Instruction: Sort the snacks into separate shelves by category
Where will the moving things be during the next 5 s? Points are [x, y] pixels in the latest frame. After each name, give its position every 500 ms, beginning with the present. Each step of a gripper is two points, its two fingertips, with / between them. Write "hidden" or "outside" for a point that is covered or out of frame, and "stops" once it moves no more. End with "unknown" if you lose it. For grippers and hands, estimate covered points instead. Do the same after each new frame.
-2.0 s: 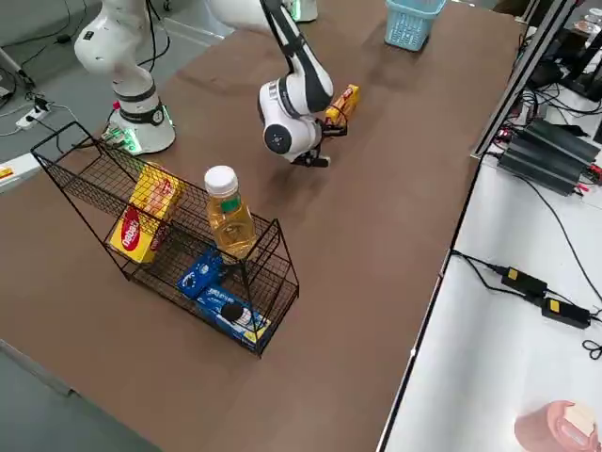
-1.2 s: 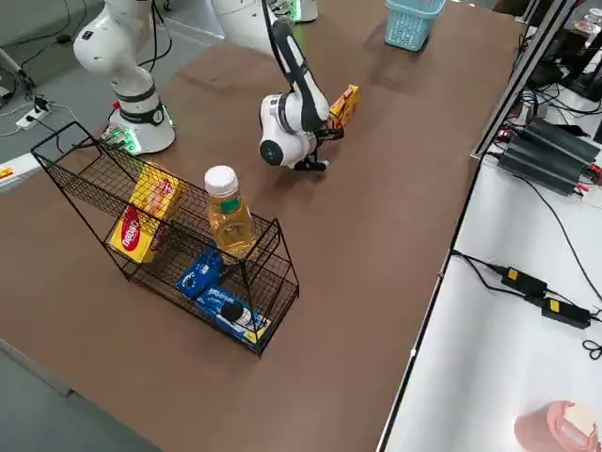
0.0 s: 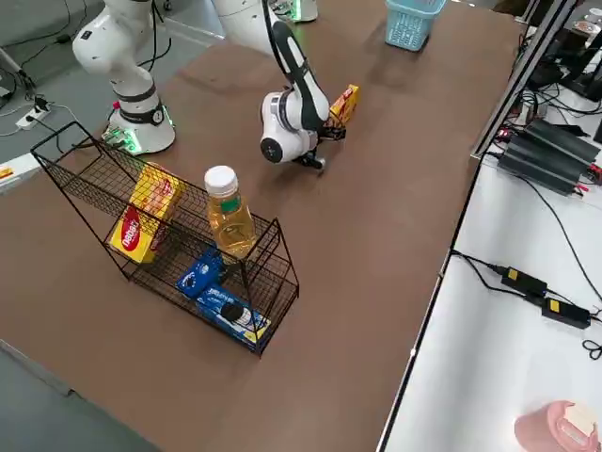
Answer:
yellow Nabati wafer pack: [339, 113] [339, 113] [339, 113] [339, 113] [340, 113] [340, 111] hidden hidden hidden [284, 149] [279, 150]
robot's right gripper: [320, 123]/[342, 129] [320, 120]/[343, 126] [318, 122]/[341, 127] [322, 118]/[344, 123] [328, 121]/[340, 122] [332, 120]/[340, 120] [326, 114]/[335, 111] [318, 122]/[327, 117] [318, 126]/[324, 118] [306, 141]/[306, 131] [297, 126]/[290, 116]

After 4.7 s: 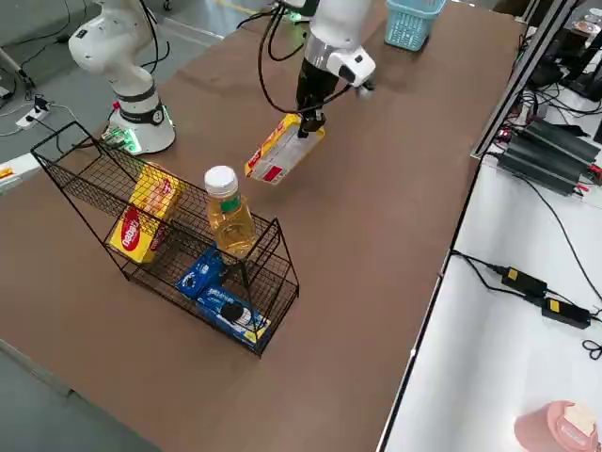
yellow Nabati wafer pack: [284, 149] [275, 150] [266, 152] [261, 156] [264, 165] [264, 172] [262, 175] [254, 182] [244, 190] [249, 204] [251, 220]
robot's right gripper: [302, 135]/[299, 125] [297, 128]/[288, 119] [292, 126]/[280, 117] [276, 128]/[263, 119] [282, 142]/[269, 134] [281, 144]/[268, 138] [279, 144]/[267, 138] [267, 150]/[255, 145] [261, 159]/[248, 154] [267, 174]/[255, 170] [265, 181]/[254, 178]

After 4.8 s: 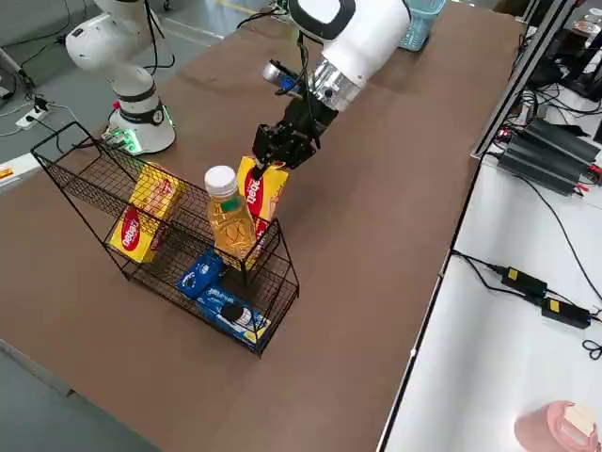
yellow Nabati wafer pack: [253, 213] [248, 230] [244, 247] [239, 265] stops
robot's right gripper: [267, 178]/[255, 176] [260, 184]/[249, 182] [259, 185]/[247, 183] [271, 183]/[239, 177] [276, 182]/[241, 175] [308, 176]/[269, 163] [331, 158]/[296, 135] [346, 129]/[337, 106] [345, 113]/[353, 93] [348, 100]/[359, 81] [349, 60]/[367, 44]

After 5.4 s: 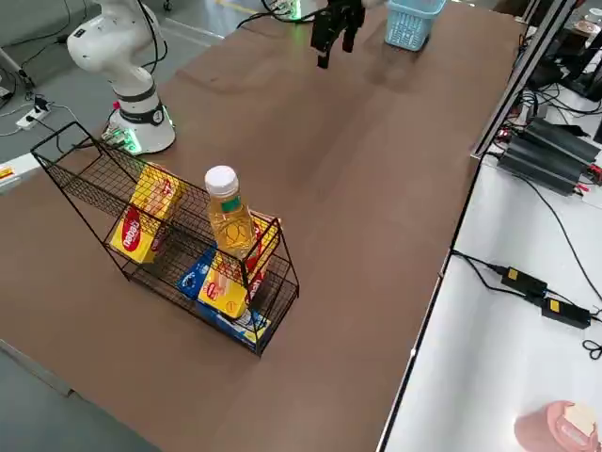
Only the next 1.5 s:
robot's right gripper: [324, 66]/[346, 51] [300, 89]/[323, 73] stops

